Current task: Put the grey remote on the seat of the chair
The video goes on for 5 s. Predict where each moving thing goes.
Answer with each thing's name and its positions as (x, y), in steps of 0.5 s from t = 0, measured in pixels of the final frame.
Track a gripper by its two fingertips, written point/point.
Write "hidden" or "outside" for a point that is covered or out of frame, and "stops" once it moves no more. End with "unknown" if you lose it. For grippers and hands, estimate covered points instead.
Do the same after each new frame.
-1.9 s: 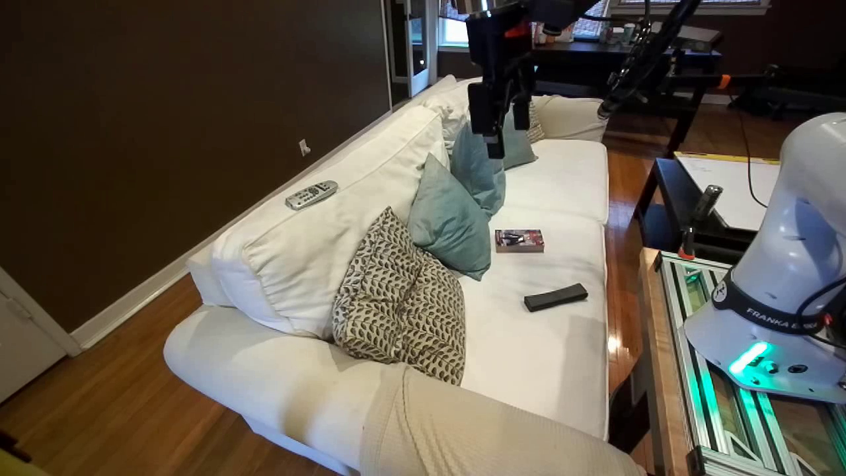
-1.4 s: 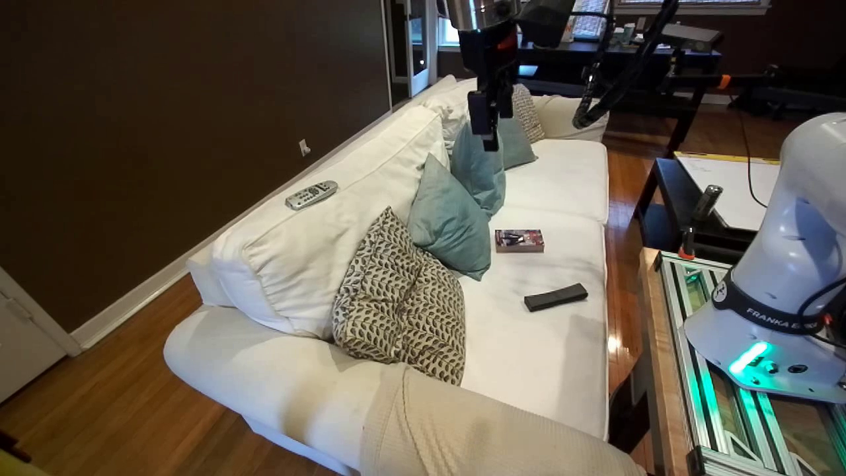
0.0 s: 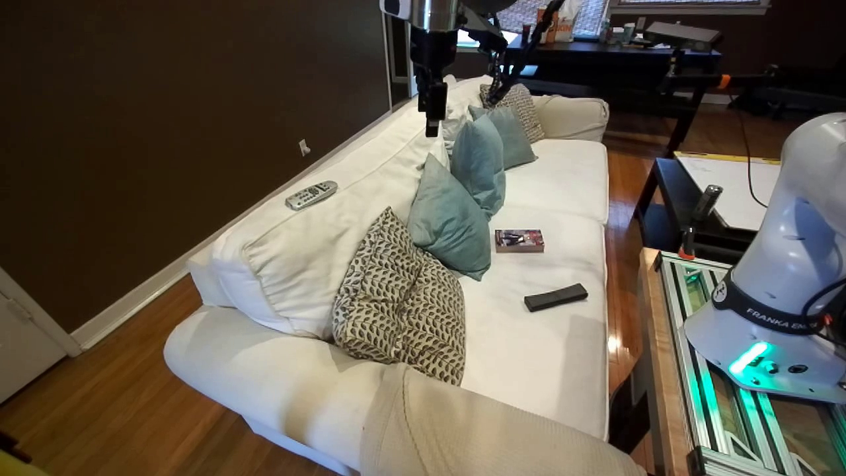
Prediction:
gripper: (424, 111)/(432, 135) (415, 105)/(424, 131) (394, 110)/(408, 136) (378, 119)/(392, 145) (358, 129)/(372, 155) (342, 141)/(359, 168) (332, 151)/(351, 178) (328, 154)/(347, 181) (326, 153)/(346, 180) (322, 158)/(342, 185) (317, 167)/(339, 192)

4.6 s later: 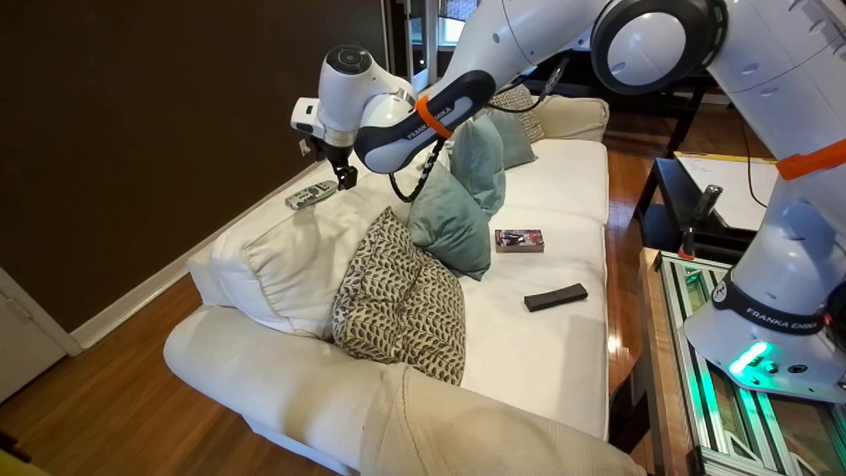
grey remote: (311, 194) (311, 194) (311, 194) (311, 196) (312, 196) (315, 197) (317, 198) (321, 199) (338, 203) (359, 210) (360, 210)
gripper: (322, 160)/(342, 187) (317, 168)/(339, 193) (313, 176)/(336, 200) (310, 180)/(332, 204) (309, 187)/(326, 205) (311, 193)/(318, 200) (304, 183)/(320, 199) (302, 183)/(326, 204) (307, 188)/(331, 207) (316, 191)/(333, 204) (325, 174)/(343, 197)

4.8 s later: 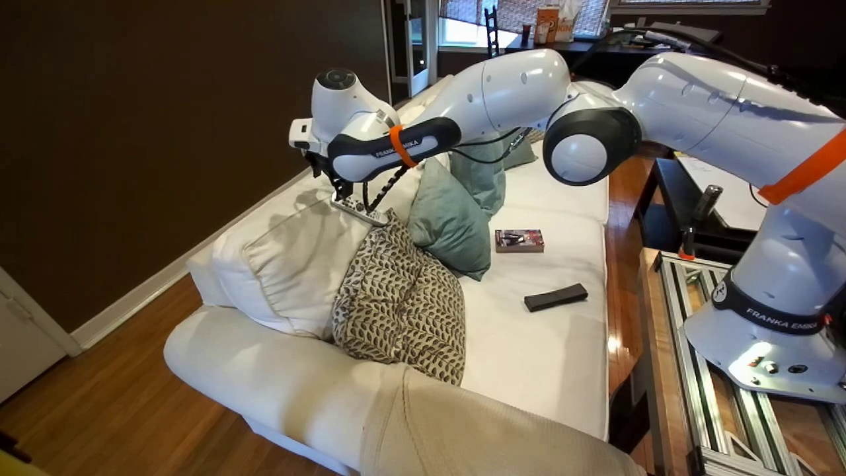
grey remote: (360, 210) (360, 210) (360, 210) (361, 210) (364, 207) (370, 201) (375, 194) (388, 202) (402, 210) (427, 229) (440, 233)
gripper: (318, 176)/(340, 197) (332, 178)/(344, 203) (336, 180)/(339, 206) (343, 189)/(341, 214) (343, 199)/(340, 213) (351, 191)/(344, 205) (368, 178)/(358, 191) (374, 181)/(364, 194) (385, 197)/(378, 212) (419, 217)/(417, 233) (418, 216)/(416, 232)

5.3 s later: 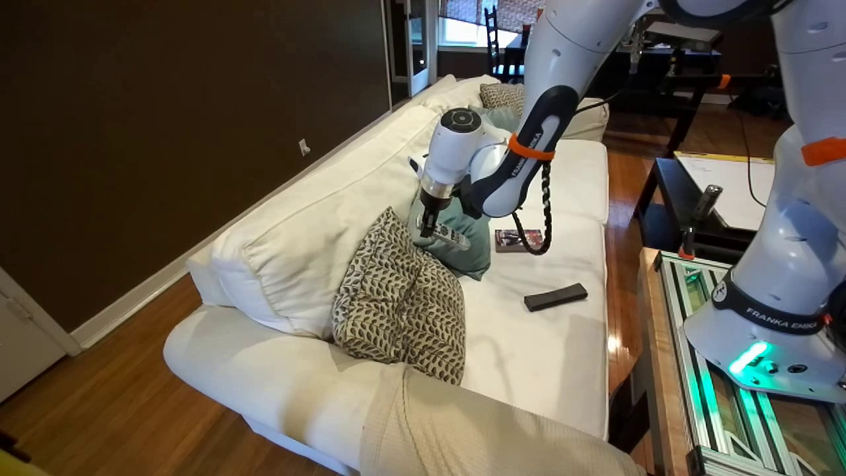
grey remote: (444, 234) (476, 246) (485, 251) (500, 260) (517, 266) (518, 271) (521, 280) stops
gripper: (426, 221)/(424, 236) (458, 235)/(455, 249) (465, 244)/(466, 258) (479, 255)/(481, 268) (498, 259)/(500, 273) (500, 263)/(502, 276) (506, 268)/(508, 282) (507, 258)/(509, 281) (504, 240)/(505, 263) (501, 227)/(499, 249) (513, 210)/(508, 230)

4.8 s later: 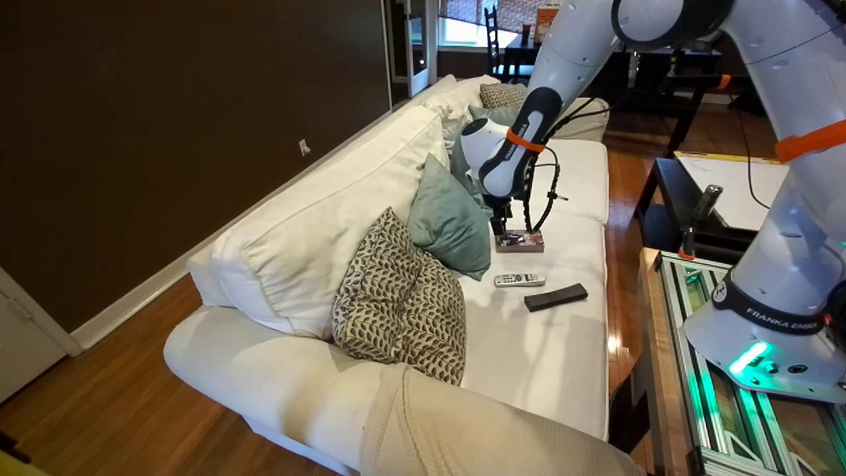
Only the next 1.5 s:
gripper: (509, 218)/(505, 238) (515, 201)/(509, 221) stops

